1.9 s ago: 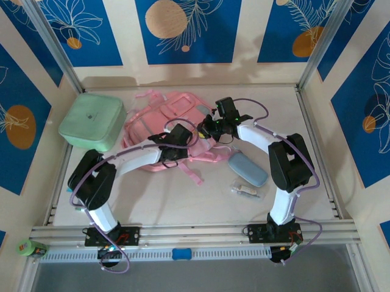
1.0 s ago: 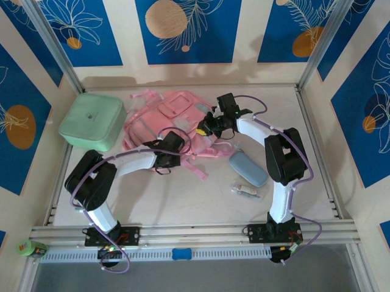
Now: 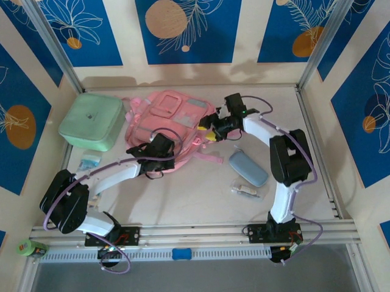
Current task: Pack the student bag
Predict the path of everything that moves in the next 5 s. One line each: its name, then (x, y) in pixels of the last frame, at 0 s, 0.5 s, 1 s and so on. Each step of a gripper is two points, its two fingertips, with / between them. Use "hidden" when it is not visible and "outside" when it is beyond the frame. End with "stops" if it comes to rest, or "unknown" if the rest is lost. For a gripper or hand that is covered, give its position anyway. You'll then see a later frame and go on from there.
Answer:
pink backpack: (171, 129) (171, 130) (169, 133) (171, 137) (171, 137) (171, 137) (177, 136) (182, 134) (184, 133) (179, 134) (174, 136)
robot's left gripper: (169, 162)/(169, 162) (170, 162)/(170, 162) (167, 161)/(167, 161) (165, 165)/(166, 165) (165, 165)/(166, 165) (162, 166)/(162, 166) (151, 157)/(151, 157) (147, 144)/(148, 144) (148, 134)/(149, 134) (145, 152)/(145, 152) (142, 156)/(143, 156)
robot's right gripper: (198, 129)/(206, 136) (176, 149)/(179, 153) (190, 144)/(190, 144) (189, 141)/(196, 148) (177, 149)/(182, 155) (191, 141)/(192, 141) (205, 132)/(205, 133) (207, 130)/(207, 130) (207, 126)/(207, 127) (199, 122)/(200, 123) (192, 134)/(200, 132)

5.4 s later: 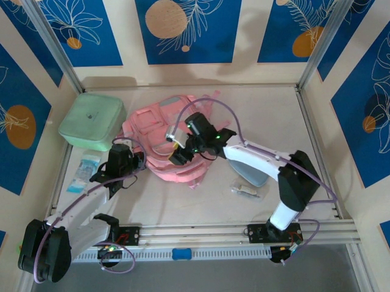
blue pencil case: (249, 169) (249, 169) (249, 169) (249, 169) (249, 169) (249, 169) (234, 170) (227, 170) (224, 170) (222, 170) (225, 166)
robot's left gripper: (142, 155)/(142, 155) (142, 155)/(142, 155) (138, 152)/(138, 152) (136, 144)/(138, 143) (150, 155)/(160, 151) (185, 171)/(197, 171) (189, 170)/(202, 170) (183, 168)/(197, 168) (176, 166)/(191, 165) (167, 165)/(184, 164) (159, 159)/(177, 161)
robot's right gripper: (170, 158)/(175, 147) (158, 160)/(159, 151) (158, 156)/(158, 156) (161, 158)/(162, 153) (194, 141)/(214, 131) (249, 160)/(269, 170) (239, 168)/(256, 180) (227, 169)/(247, 176) (216, 178)/(236, 179) (214, 181)/(235, 179) (217, 178)/(235, 176)

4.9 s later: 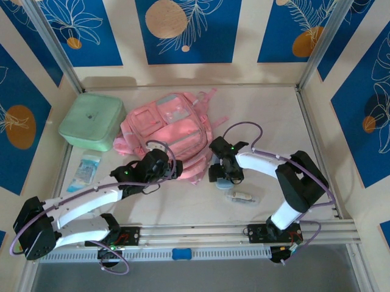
pink backpack: (169, 135) (169, 135) (169, 134) (169, 134) (170, 133) (174, 135) (175, 135) stops
blue pencil case: (223, 169) (232, 156) (234, 155) (235, 154) (224, 153) (196, 149) (185, 142) (187, 134) (188, 128) hidden hidden
robot's left gripper: (160, 163)/(178, 163) (166, 144)/(182, 152) (180, 140)/(191, 152) (185, 142)/(185, 142) (182, 119)/(183, 119) (182, 115)/(183, 115) (183, 116)/(183, 116) (184, 117)/(184, 117) (185, 120)/(185, 120) (156, 130)/(168, 128) (135, 145)/(142, 139)
robot's right gripper: (216, 179)/(234, 177) (224, 165)/(240, 166) (227, 162)/(243, 165) (229, 163)/(243, 166) (217, 164)/(231, 164) (183, 153)/(198, 148) (195, 159)/(206, 158) (192, 152)/(194, 152) (198, 143)/(201, 143) (203, 162)/(212, 163) (193, 178)/(205, 178)

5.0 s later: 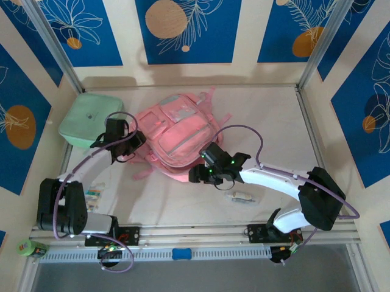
pink backpack: (177, 135) (177, 135) (180, 134) (185, 128) (186, 127) (187, 129) stops
robot's left gripper: (135, 145)/(142, 139) (143, 142)/(146, 138) (148, 141)/(151, 136) (163, 134)/(164, 134) (171, 140)/(171, 140) (172, 143)/(172, 143) (172, 143)/(172, 143) (171, 142)/(171, 142) (170, 141)/(170, 141) (166, 141)/(166, 141) (162, 143)/(162, 143)
robot's right gripper: (193, 178)/(205, 178) (192, 174)/(204, 176) (193, 171)/(205, 173) (206, 159)/(218, 162) (218, 137)/(232, 140) (190, 164)/(200, 162) (179, 155)/(185, 154) (181, 152)/(186, 151) (183, 151)/(184, 150) (195, 156)/(195, 156) (202, 161)/(203, 160)

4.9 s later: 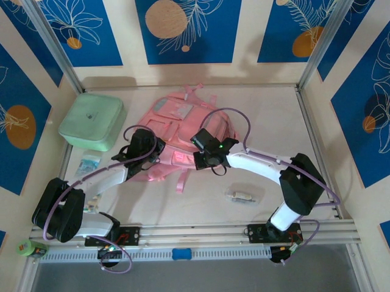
pink backpack: (186, 130) (185, 130) (187, 130) (192, 131) (194, 132) (194, 132) (192, 133) stops
robot's left gripper: (162, 143)/(162, 143) (161, 143)/(161, 142) (160, 140)/(160, 140) (161, 131)/(164, 128) (177, 153)/(184, 146) (184, 153)/(186, 151) (173, 146)/(173, 146) (159, 138)/(162, 135) (168, 156)/(175, 147) (179, 160)/(183, 153) (184, 156)/(184, 156)
robot's right gripper: (203, 160)/(203, 160) (200, 161)/(202, 160) (209, 154)/(209, 154) (199, 160)/(199, 159) (198, 161)/(198, 160) (198, 162)/(198, 162) (207, 160)/(207, 160) (196, 164)/(196, 164) (195, 167)/(195, 167) stops

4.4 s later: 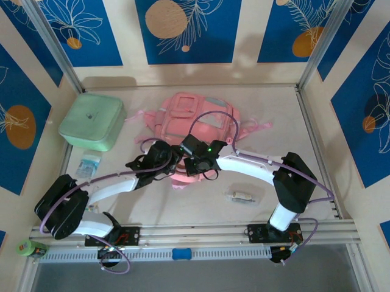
pink backpack: (195, 134) (193, 135) (191, 136) (188, 137) (184, 137) (181, 137) (181, 136) (184, 135) (191, 133) (188, 135) (188, 135)
robot's left gripper: (178, 160)/(183, 152) (183, 158)/(184, 156) (177, 153)/(177, 153) (166, 152)/(166, 152) (163, 152)/(163, 152) (157, 150)/(157, 150) (152, 155)/(157, 150) (170, 160)/(179, 155) (161, 144)/(172, 139) (167, 155)/(186, 149) (164, 154)/(185, 145)
robot's right gripper: (194, 167)/(195, 167) (195, 167)/(195, 167) (204, 166)/(204, 166) (219, 157)/(219, 157) (224, 145)/(224, 145) (214, 143)/(224, 143) (193, 137)/(204, 139) (197, 137)/(197, 137) (198, 138)/(198, 138) (191, 139)/(191, 139) (191, 139)/(191, 139)

